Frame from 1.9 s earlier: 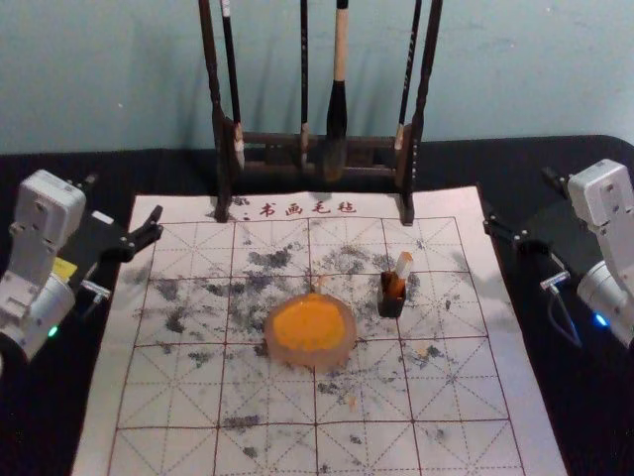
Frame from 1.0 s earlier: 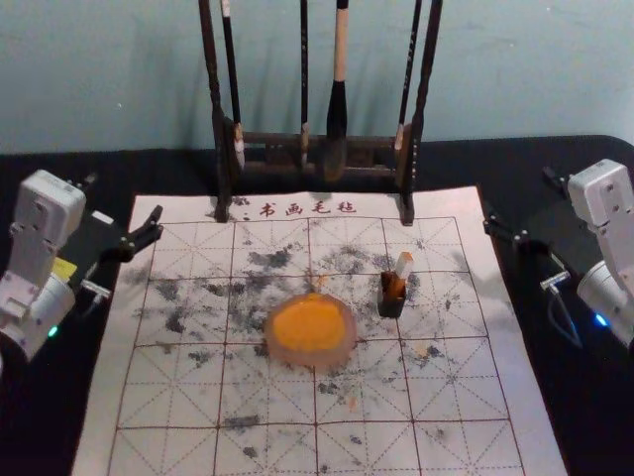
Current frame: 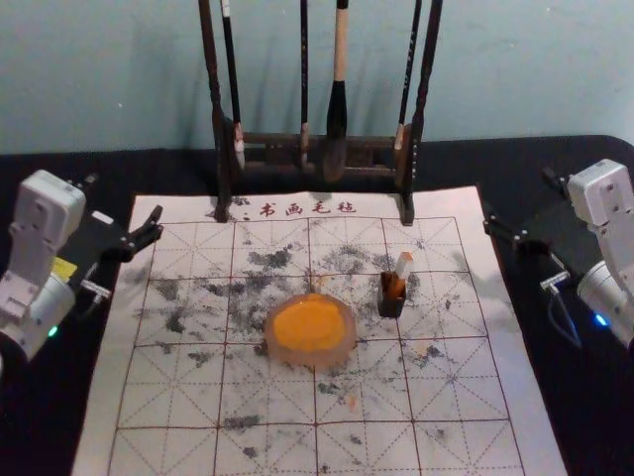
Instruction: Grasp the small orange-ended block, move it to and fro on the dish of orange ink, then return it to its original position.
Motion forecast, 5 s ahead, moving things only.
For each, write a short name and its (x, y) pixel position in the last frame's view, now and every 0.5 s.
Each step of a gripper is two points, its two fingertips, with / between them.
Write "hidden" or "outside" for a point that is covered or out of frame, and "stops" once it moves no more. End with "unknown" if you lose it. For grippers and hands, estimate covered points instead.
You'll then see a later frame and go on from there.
robot's right gripper: (487, 202)/(544, 170) (480, 216)/(536, 185) (431, 251)/(483, 221) (387, 255)/(437, 232) (373, 253)/(422, 238) (374, 257)/(423, 243) (372, 258)/(422, 242) (375, 256)/(418, 243) (387, 253)/(407, 246) (395, 252)/(402, 249) (394, 245)/(401, 243)

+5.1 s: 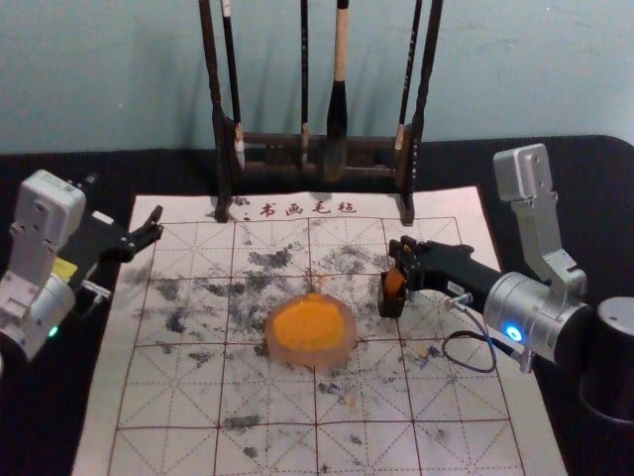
small orange-ended ink block: (398, 270) (400, 240) (354, 261) (330, 274) (321, 281) (311, 288) (312, 289) (313, 291) (316, 293) (323, 297) (321, 307)
robot's right gripper: (395, 241)/(402, 238) (396, 209)/(403, 204) (337, 240)/(342, 232) (315, 254)/(319, 247) (301, 265)/(306, 258) (298, 262)/(303, 256) (298, 269)/(303, 263) (298, 269)/(302, 262) (302, 266)/(307, 259) (309, 270)/(314, 263) (307, 285)/(311, 277)

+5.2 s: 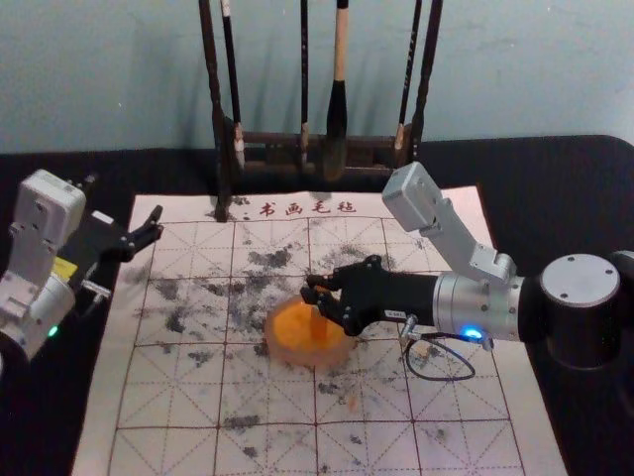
small orange-ended ink block: (319, 312) (306, 317) (297, 310) (302, 299) (314, 293) (322, 298) (331, 303) (320, 311) (307, 315) (300, 311) (304, 300)
robot's right gripper: (304, 288)/(308, 281) (289, 294)/(293, 286) (279, 285)/(283, 277) (283, 273)/(288, 266) (301, 268)/(306, 261) (316, 270)/(320, 263) (318, 278)/(323, 271) (310, 289)/(315, 281) (294, 294)/(298, 286) (283, 285)/(287, 278) (289, 276)/(293, 269)

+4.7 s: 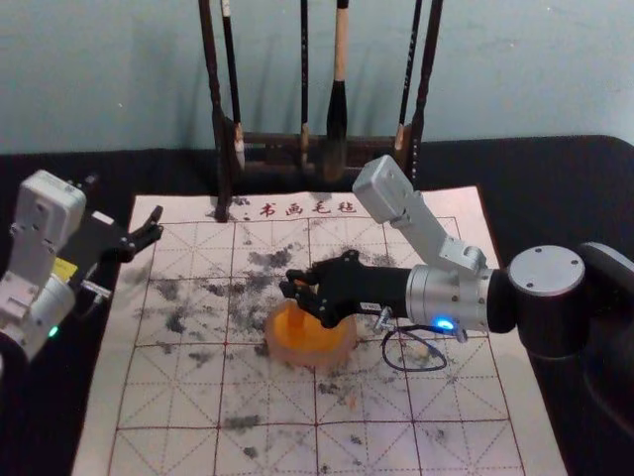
small orange-ended ink block: (298, 307) (308, 296) (319, 295) (326, 298) (326, 302) (315, 307) (305, 313) (300, 312) (305, 302) (310, 295) (316, 286)
robot's right gripper: (283, 282)/(287, 275) (294, 272)/(298, 265) (307, 271)/(312, 264) (316, 273)/(321, 266) (318, 278)/(322, 271) (306, 289)/(311, 282) (291, 294)/(295, 287) (281, 288)/(286, 281) (287, 277)/(292, 270) (299, 271)/(303, 264) (302, 268)/(307, 261)

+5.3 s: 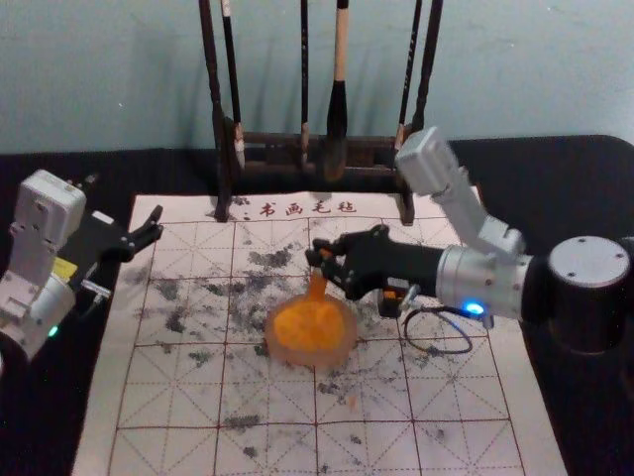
small orange-ended ink block: (320, 276) (368, 229) (382, 243) (396, 257) (407, 269) (404, 268) (402, 272) stops
robot's right gripper: (310, 249)/(315, 242) (362, 202)/(368, 196) (404, 224)/(411, 219) (406, 238)/(413, 234) (401, 240)/(408, 236) (398, 239)/(405, 235) (396, 245)/(403, 241) (389, 256)/(396, 251) (389, 259)/(396, 254) (386, 260)/(398, 252) (374, 266)/(406, 244)

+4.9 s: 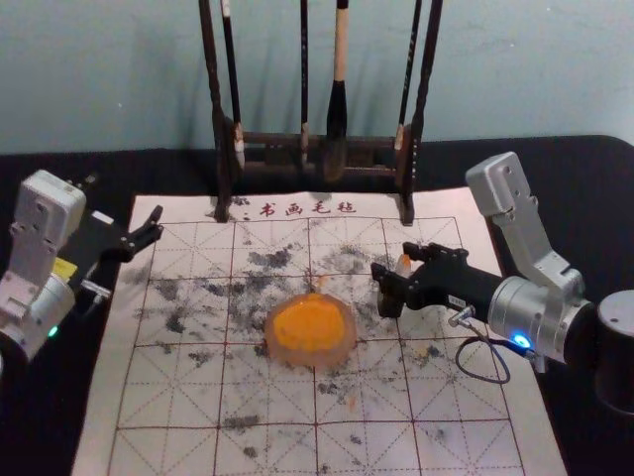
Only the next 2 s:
robot's right gripper: (376, 265)/(404, 246) (368, 269)/(415, 238) (414, 194)/(473, 165) (434, 233)/(492, 206) (434, 235)/(492, 208)

